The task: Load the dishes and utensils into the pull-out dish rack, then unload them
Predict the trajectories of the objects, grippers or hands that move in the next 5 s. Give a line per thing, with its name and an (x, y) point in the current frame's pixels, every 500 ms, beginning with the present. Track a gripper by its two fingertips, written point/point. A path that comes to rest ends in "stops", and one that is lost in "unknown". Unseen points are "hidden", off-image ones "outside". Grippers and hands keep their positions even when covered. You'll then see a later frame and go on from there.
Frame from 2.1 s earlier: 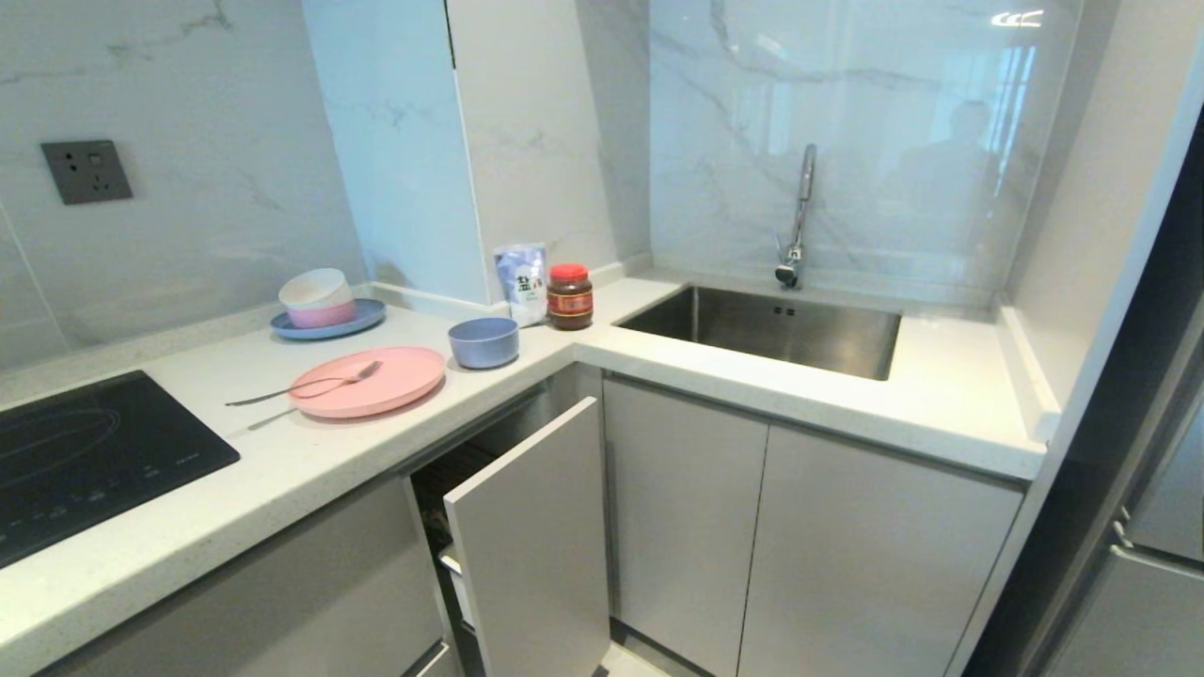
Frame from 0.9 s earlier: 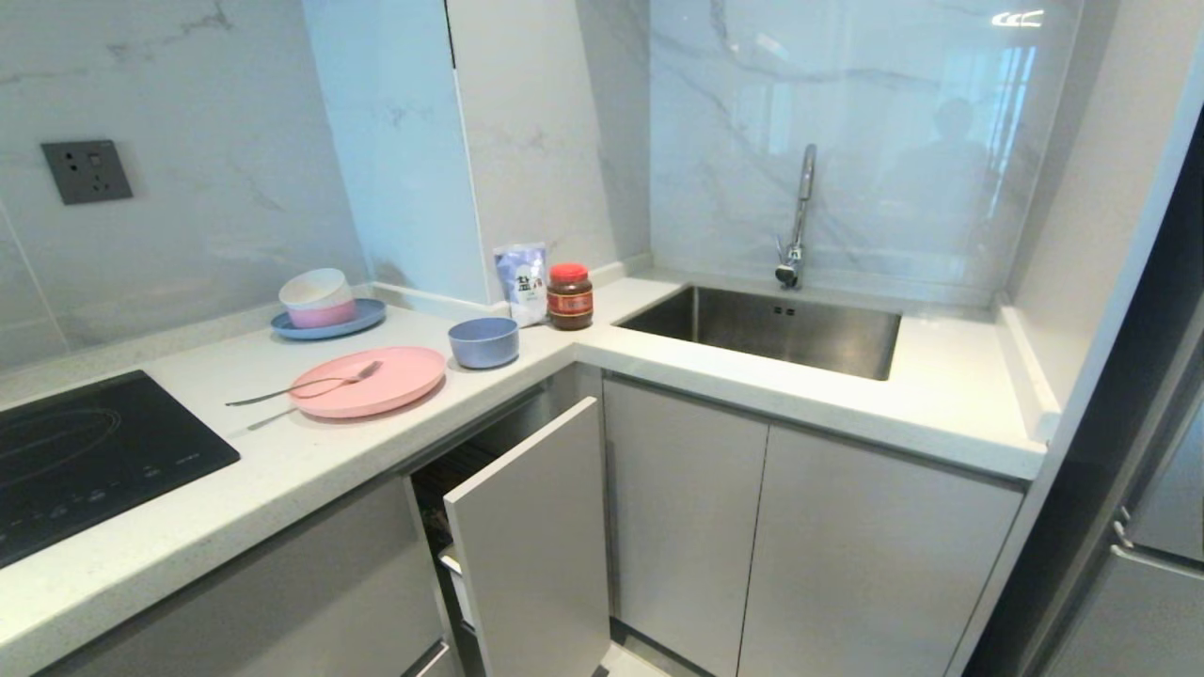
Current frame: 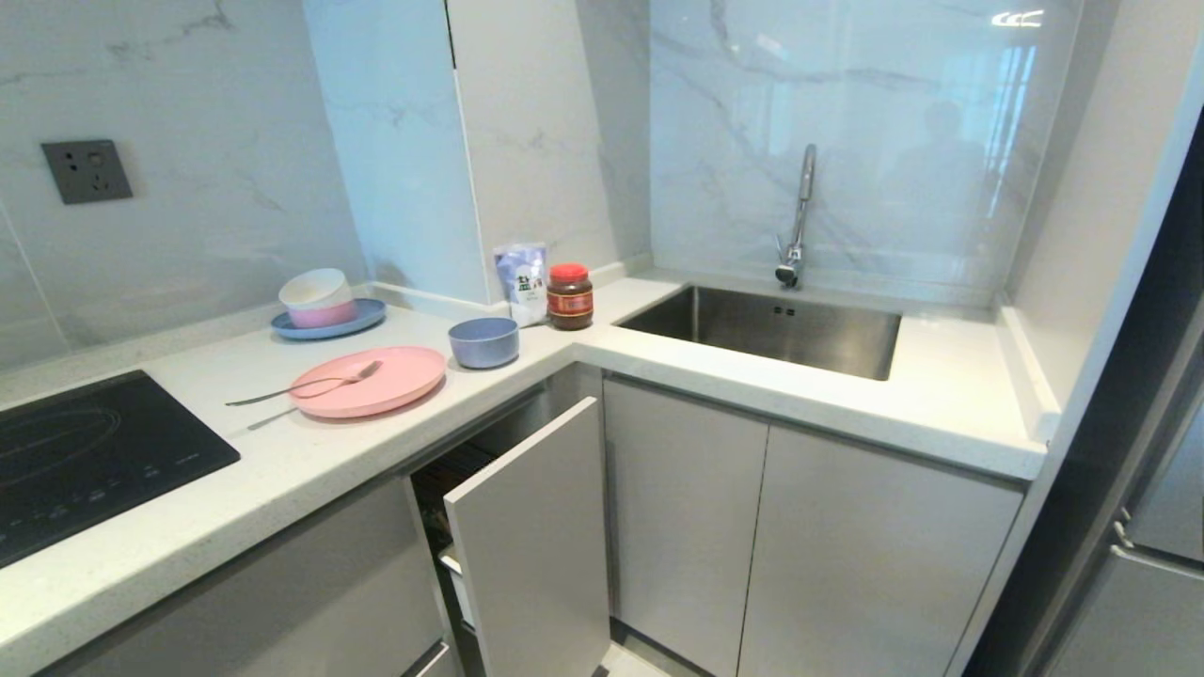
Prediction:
pull-out dish rack drawer: (517, 549) (517, 549) (517, 549) (517, 549) (517, 549) (517, 549) (517, 549) (519, 550) (538, 556) (554, 561) (570, 567)
robot's left gripper: outside outside outside (335, 238)/(336, 238) (450, 354)/(452, 354) (486, 419)/(487, 419) (496, 446)/(497, 446) (509, 459)/(510, 459) (528, 472)/(529, 472) (557, 489)/(558, 489) (582, 507)/(583, 507)

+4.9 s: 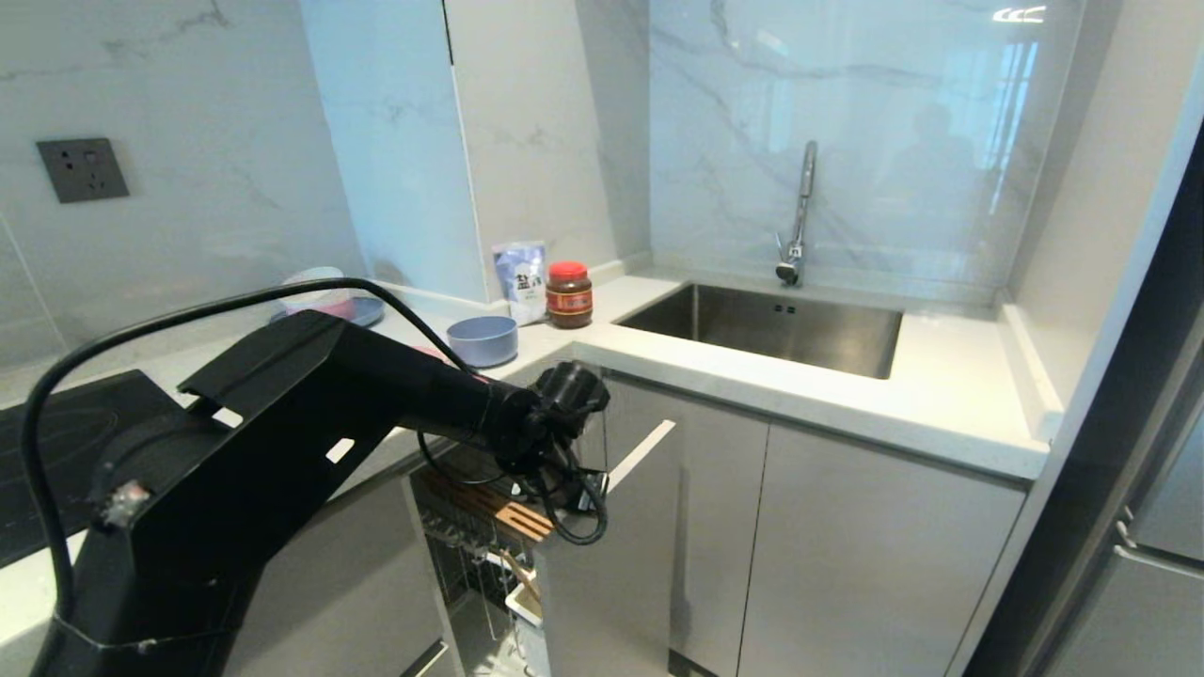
pull-out dish rack drawer: (568, 566) (582, 570) (596, 573) stops
robot's left gripper: (579, 506)/(580, 506) (604, 518)/(605, 518) (637, 538)/(638, 538) (652, 550)/(653, 550) (647, 538)/(648, 539) (597, 440)/(599, 440) (482, 300)/(483, 300) (140, 165)/(142, 165) outside outside outside

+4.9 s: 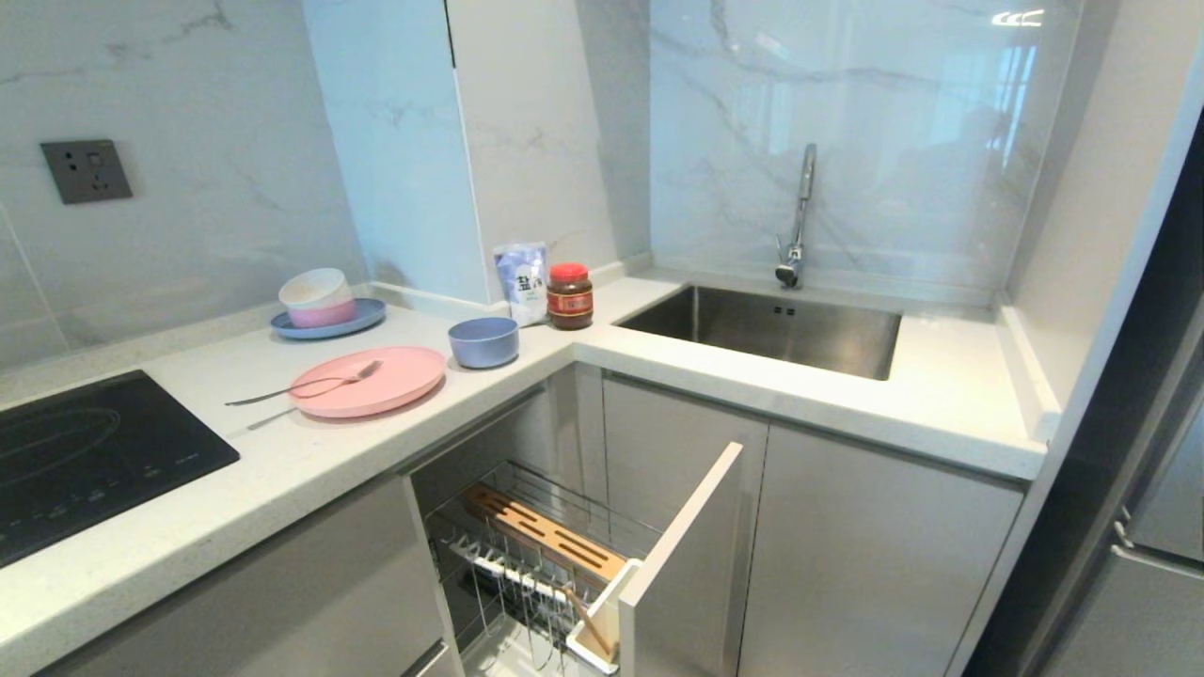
pull-out dish rack drawer: (604, 575) (604, 575) (604, 575) (604, 575) (600, 568) (596, 561) (590, 550) (583, 537) (580, 529) stops
metal fork: (308, 384) (308, 384) (308, 384) (307, 383) (288, 371) (270, 359) (229, 342) (177, 323) (149, 313) (137, 310) (137, 310)
pink plate: (367, 380) (367, 380) (367, 380) (366, 379) (351, 367) (336, 356) (302, 337) (259, 314) (234, 304) (224, 301) (224, 301)

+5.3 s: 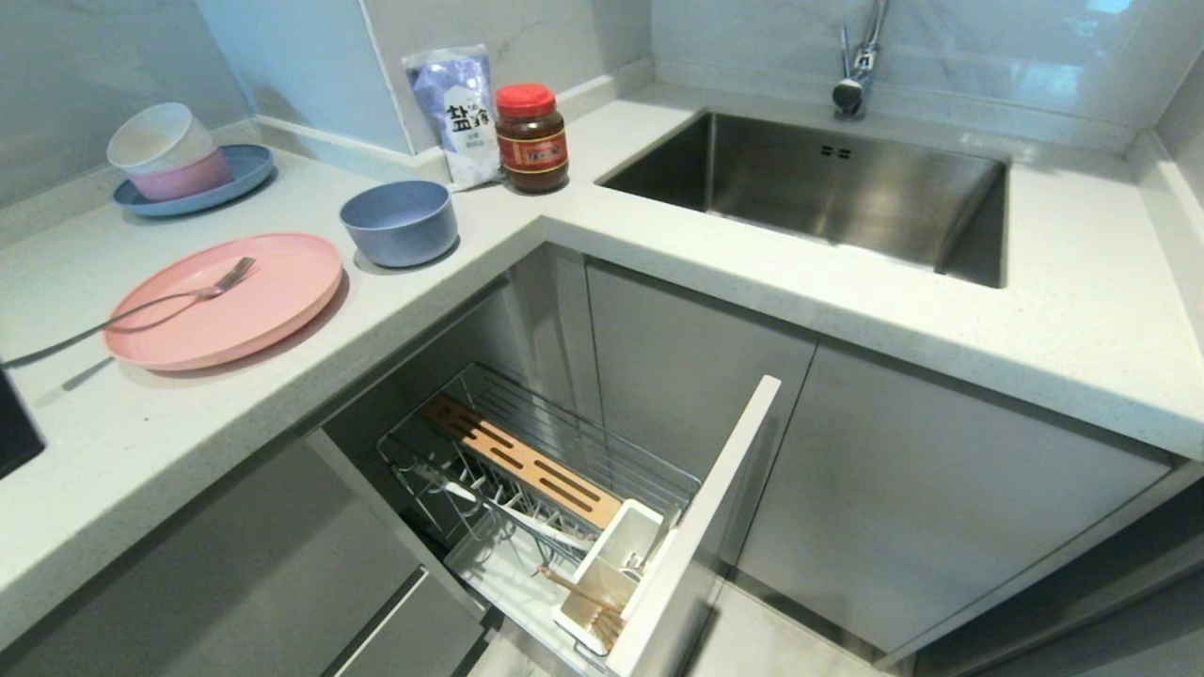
robot's left gripper: outside outside outside outside outside (39, 306)/(41, 306) (111, 308)/(119, 309) (99, 311)/(165, 316) (137, 315)/(215, 320) (137, 320)/(227, 324) (152, 323)/(222, 326)

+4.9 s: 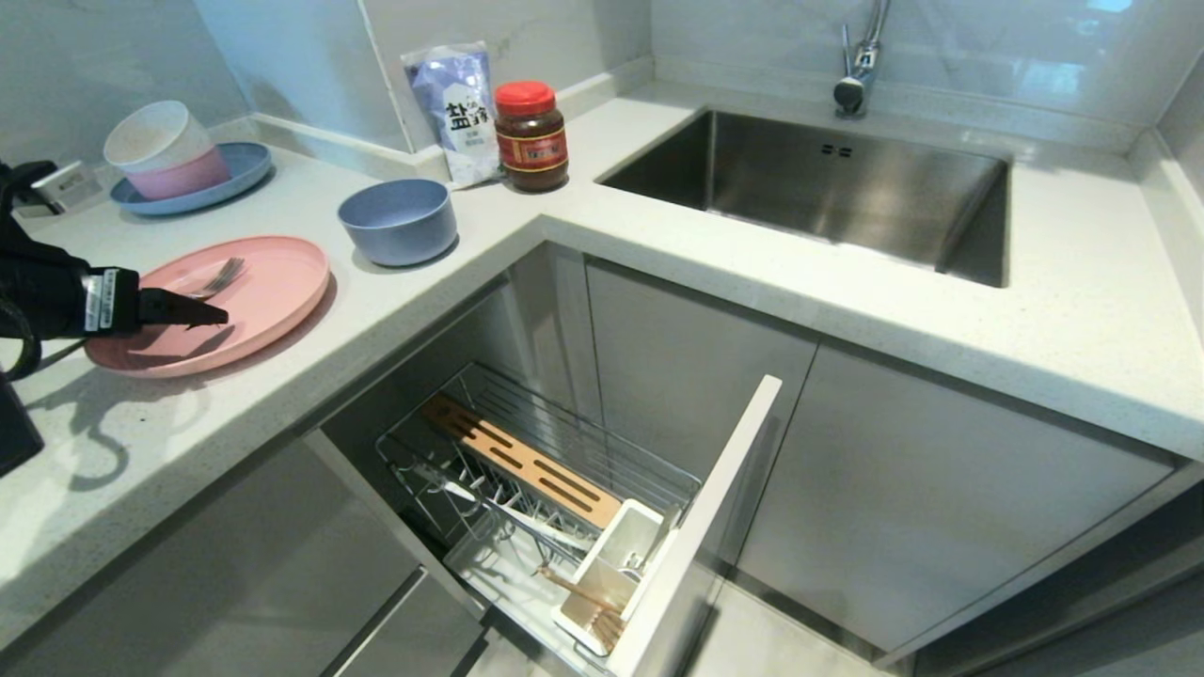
metal fork: (134, 314) (143, 318) (136, 296) (110, 228) (172, 223) (311, 347) (409, 450) (489, 498) (529, 512) (545, 518) (564, 534)
robot's left gripper: (142, 320)/(230, 324) (169, 328)/(191, 330) (177, 324)/(181, 324) (122, 226)/(127, 224) (238, 187)/(242, 183) (390, 353)/(394, 350) (438, 458)/(442, 457) (522, 504)/(527, 504) (541, 521)/(544, 524) (547, 505)/(549, 508) (565, 531)/(568, 534)

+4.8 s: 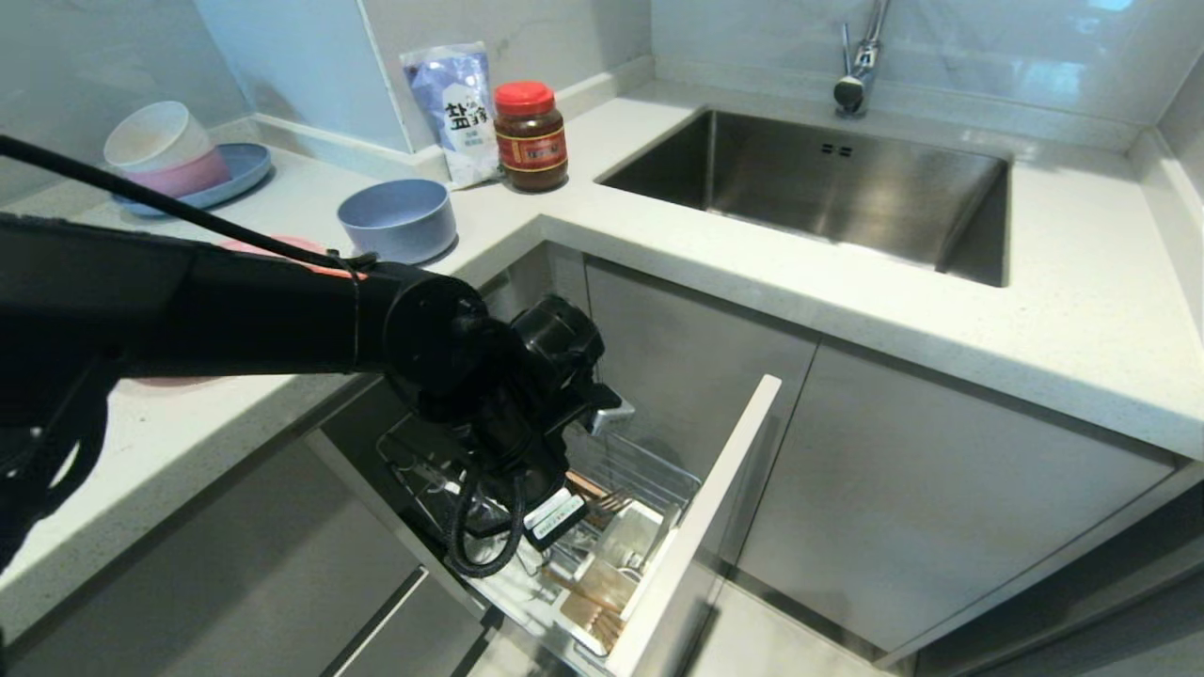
metal fork: (561, 532) (570, 538) (580, 544) (589, 549) (595, 553) (602, 556) stops
robot's left gripper: (562, 520)/(564, 524) (564, 545)/(567, 549) (579, 559)/(581, 563) (592, 557)/(594, 560) (605, 552)/(607, 555) (603, 545)/(613, 560) (593, 510)/(624, 563) (578, 454)/(613, 493) (514, 404)/(515, 404) (428, 266)/(431, 266) (385, 147)/(387, 147)

